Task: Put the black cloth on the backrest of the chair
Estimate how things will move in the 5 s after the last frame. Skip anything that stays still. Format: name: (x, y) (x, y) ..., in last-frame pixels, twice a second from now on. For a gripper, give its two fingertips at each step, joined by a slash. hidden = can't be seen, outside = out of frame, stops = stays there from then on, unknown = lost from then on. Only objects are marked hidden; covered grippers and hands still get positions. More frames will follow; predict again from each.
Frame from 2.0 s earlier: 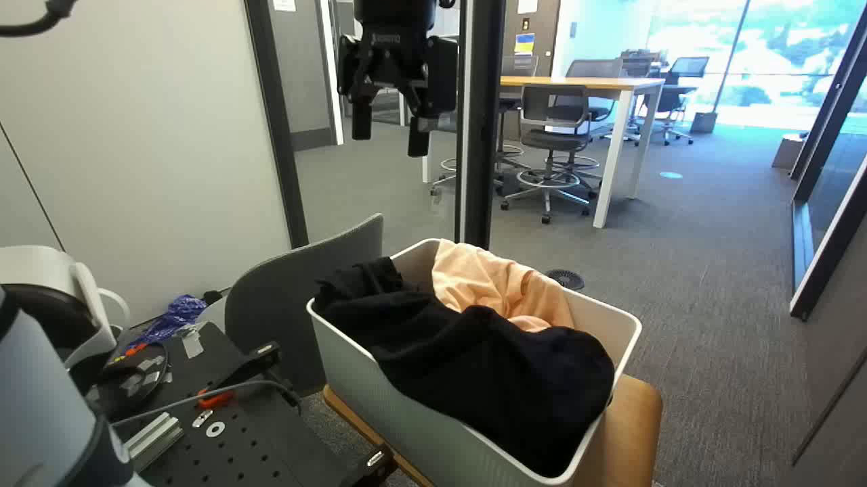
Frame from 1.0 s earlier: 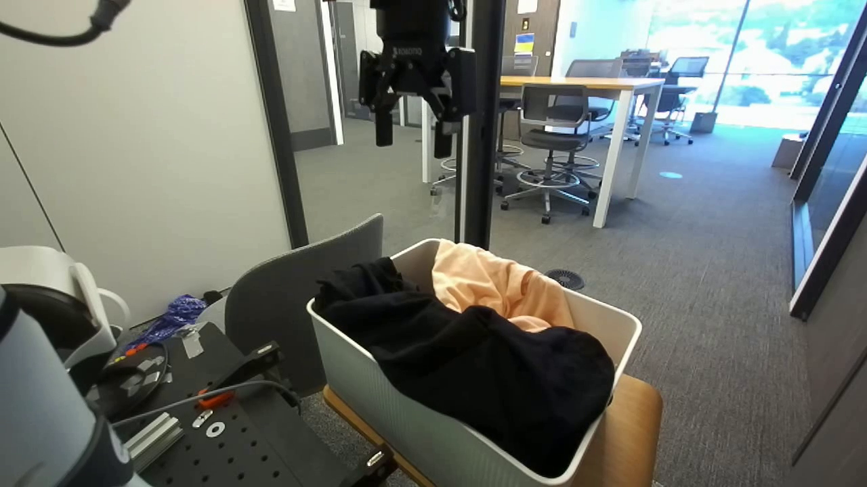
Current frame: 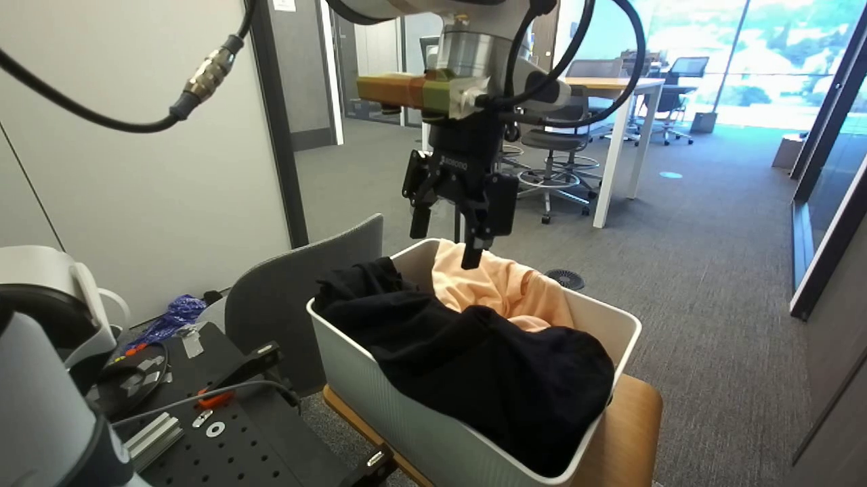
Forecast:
black cloth: (474, 357) (474, 357) (474, 357) (474, 357) (474, 358) (474, 358) (476, 354) (478, 351) (468, 322) (443, 265) (414, 224)
gripper: (470, 266)/(420, 239) (473, 305)/(426, 270) (484, 339)/(438, 297) (487, 352)/(442, 308) (486, 353)/(443, 311) (471, 347)/(454, 330) (464, 341)/(462, 339) (459, 324)/(457, 322) (449, 232)/(447, 230) (418, 145)/(416, 144) (377, 83)/(374, 82)

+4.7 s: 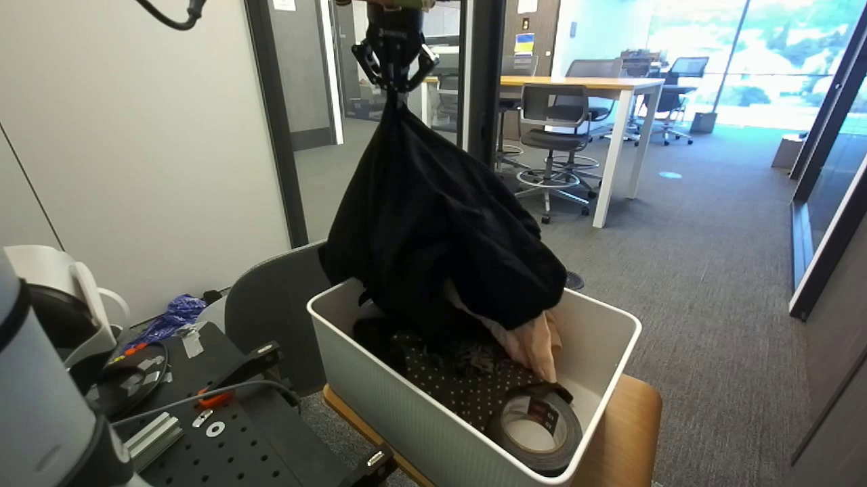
black cloth: (431, 238) (400, 212) (372, 192) (364, 208) (356, 224) (353, 234) (354, 237) stops
gripper: (396, 114)/(394, 113) (362, 63)/(360, 63) (341, 56)/(339, 56) (323, 97)/(321, 96) (284, 134)/(282, 133) (278, 153)/(276, 153) (287, 169)/(285, 168) (302, 178)/(300, 178) (311, 179)/(293, 174) (333, 169)/(293, 156) (351, 119)/(303, 109)

